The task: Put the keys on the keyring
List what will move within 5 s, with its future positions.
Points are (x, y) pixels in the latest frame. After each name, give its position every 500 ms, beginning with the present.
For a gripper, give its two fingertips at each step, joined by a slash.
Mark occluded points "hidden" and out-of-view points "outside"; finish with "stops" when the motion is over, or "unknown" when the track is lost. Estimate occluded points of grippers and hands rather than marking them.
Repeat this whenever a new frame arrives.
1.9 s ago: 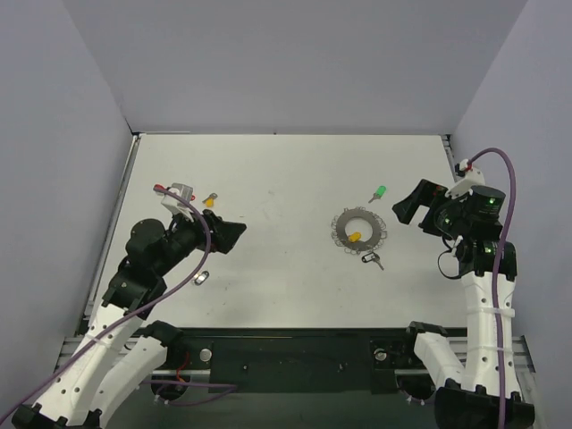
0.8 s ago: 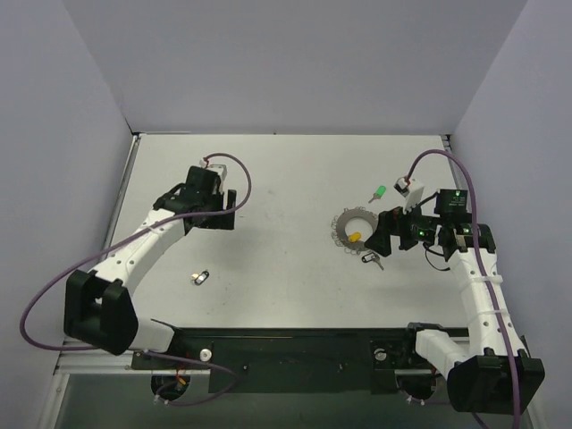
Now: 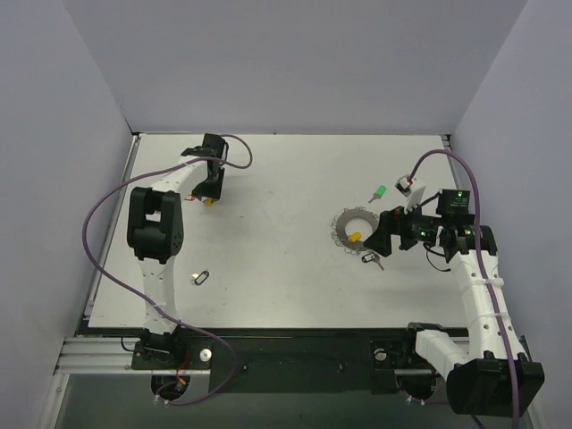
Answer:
key with yellow tag: (210, 200) (211, 203) (211, 205) (210, 215) (210, 215) (210, 215) (210, 214) (216, 214) (315, 257) (343, 288) (338, 289)
robot's left gripper: (201, 200)/(211, 202) (207, 203)/(215, 205) (212, 205)/(212, 205) (207, 215)/(207, 215) (209, 203)/(216, 203) (208, 212)/(215, 213) (209, 210)/(209, 210) (219, 209)/(219, 209) (318, 247)/(318, 247) (345, 283)/(345, 283) (326, 280)/(326, 280)
robot's right gripper: (365, 243)/(388, 229) (367, 241)/(390, 229) (368, 242)/(391, 231) (368, 244)/(390, 232) (368, 244)/(389, 232) (368, 244)/(389, 233) (368, 244)/(390, 233) (370, 251)/(390, 237) (382, 258)/(404, 239) (384, 261)/(405, 246) (383, 261)/(404, 246)

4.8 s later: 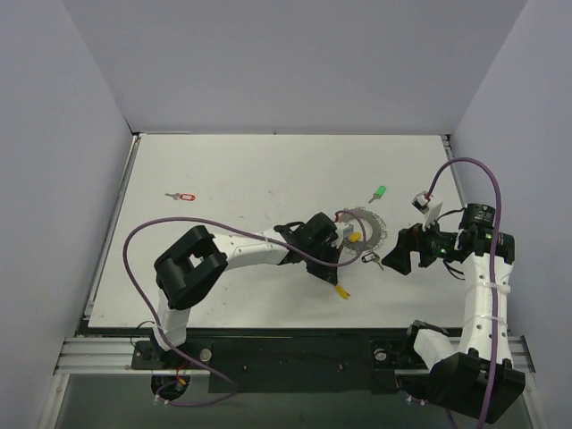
key with yellow tag: (341, 290) (332, 286) (328, 284) stops
robot's left gripper: (335, 283)/(335, 283) (321, 275)/(323, 276) (290, 231)/(305, 237) (239, 223)/(259, 233) (265, 229)/(277, 237) (318, 269)/(326, 273) (313, 275)/(321, 279) (317, 275)/(322, 278) (321, 276)/(323, 277) (324, 276)/(324, 276) (321, 272)/(321, 272)
robot's right gripper: (383, 261)/(404, 246) (382, 261)/(403, 247) (378, 272)/(392, 249) (356, 245)/(369, 228) (340, 260)/(347, 245) (366, 241)/(379, 234) (367, 246)/(377, 239) (366, 248)/(377, 241) (367, 248)/(377, 241) (367, 250)/(376, 243) (364, 278)/(357, 255)

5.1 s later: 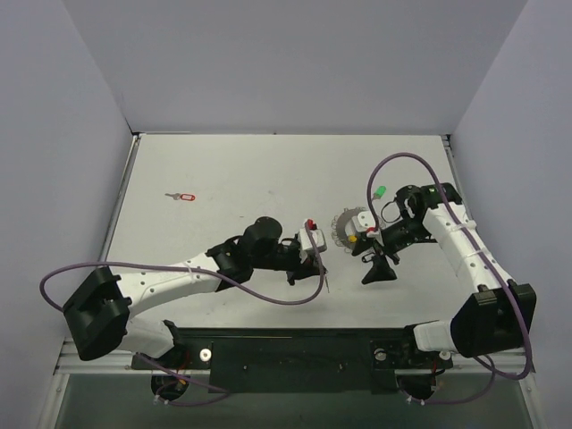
key with yellow tag: (326, 282) (331, 281) (335, 280) stops
robot's left gripper: (325, 271)/(325, 271) (333, 269)/(333, 269) (337, 267)/(337, 267) (339, 269)/(339, 269) (340, 270)/(340, 270) (338, 268)/(339, 273) (325, 263)/(327, 271) (328, 273)/(329, 279) (335, 278)/(335, 284) (337, 275)/(338, 280) (335, 273)/(336, 278)
robot's right gripper: (362, 280)/(352, 255) (350, 280)/(344, 267) (348, 284)/(344, 271) (345, 281)/(341, 269) (342, 274)/(341, 271) stops

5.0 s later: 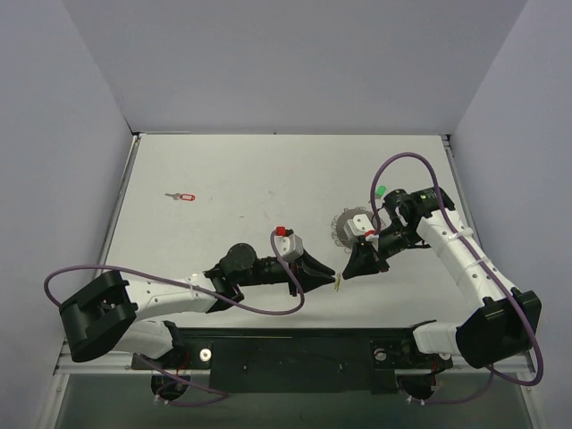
key with yellow tag: (338, 282) (338, 281) (338, 282) (339, 282) (338, 281) (339, 282) (339, 282) (338, 282) (326, 282) stops
robot's left gripper: (335, 273)/(335, 278) (334, 275)/(335, 279) (337, 275)/(337, 278) (338, 275)/(338, 276) (340, 272)/(340, 272) (339, 274)/(339, 274) (339, 274)/(339, 274) (340, 273)/(340, 273) (336, 274)/(336, 274) (316, 275)/(323, 283) (283, 252)/(294, 259)
robot's right gripper: (343, 277)/(342, 275) (343, 276)/(342, 274) (343, 276)/(341, 274) (342, 276)/(341, 274) (344, 277)/(342, 272) (344, 279)/(342, 272) (344, 280)/(342, 273) (344, 280)/(341, 273) (345, 279)/(343, 272) (354, 274)/(354, 264) (334, 273)/(340, 264)

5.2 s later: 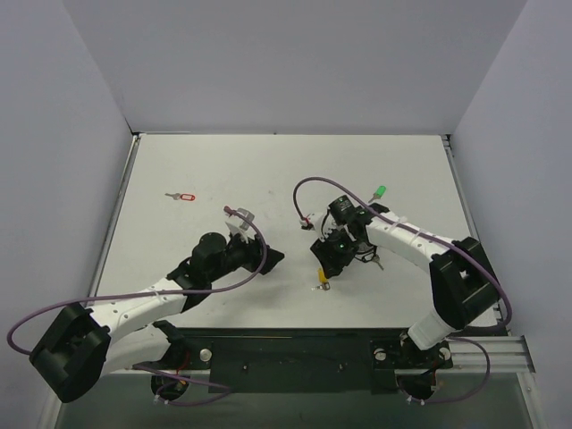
key with yellow tag: (322, 281) (322, 281) (322, 282) (323, 284) (332, 289) (337, 294) stops
robot's left gripper: (269, 247)/(283, 254) (263, 249)/(278, 255) (262, 248)/(277, 254) (263, 250)/(276, 257) (303, 274)/(306, 287) (324, 291)/(325, 300) (330, 288)/(332, 296) (332, 284)/(334, 292) stops
robot's right gripper: (327, 276)/(334, 267) (323, 282)/(327, 276) (325, 283)/(327, 279) (325, 283)/(326, 281) (337, 284)/(336, 282) (342, 291)/(340, 289) (339, 289)/(337, 288) (340, 292)/(338, 290) (341, 293)/(340, 291) (339, 289)/(337, 287) (338, 288)/(337, 286)

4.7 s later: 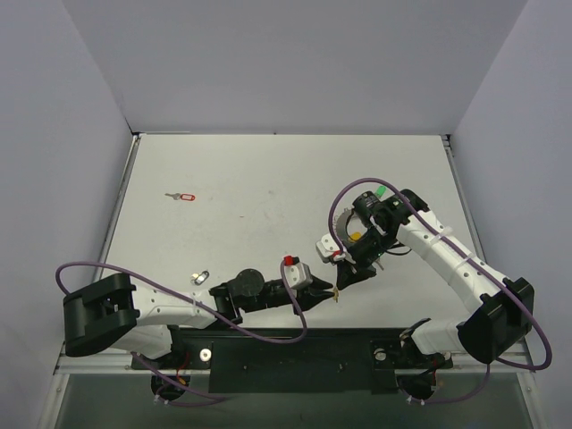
key with yellow tag: (336, 295) (336, 297) (335, 296) (331, 294) (328, 292) (330, 293) (331, 294) (331, 295) (334, 293) (352, 294) (391, 287)
robot's left gripper: (333, 286)/(335, 293) (336, 287)/(337, 290) (335, 287)/(335, 287) (325, 288)/(325, 288) (326, 288)/(326, 288) (327, 288)/(327, 288) (327, 288)/(327, 288) (327, 288)/(327, 288) (324, 280)/(329, 295) (284, 250)/(296, 272) (272, 254)/(284, 279)
robot's right gripper: (338, 288)/(337, 286) (338, 288)/(336, 286) (338, 290)/(335, 284) (341, 287)/(335, 276) (336, 292)/(331, 283) (331, 293)/(327, 285) (330, 291)/(327, 287) (329, 290)/(327, 288) (331, 285)/(330, 283) (359, 285)/(358, 283) (411, 284)/(412, 282)

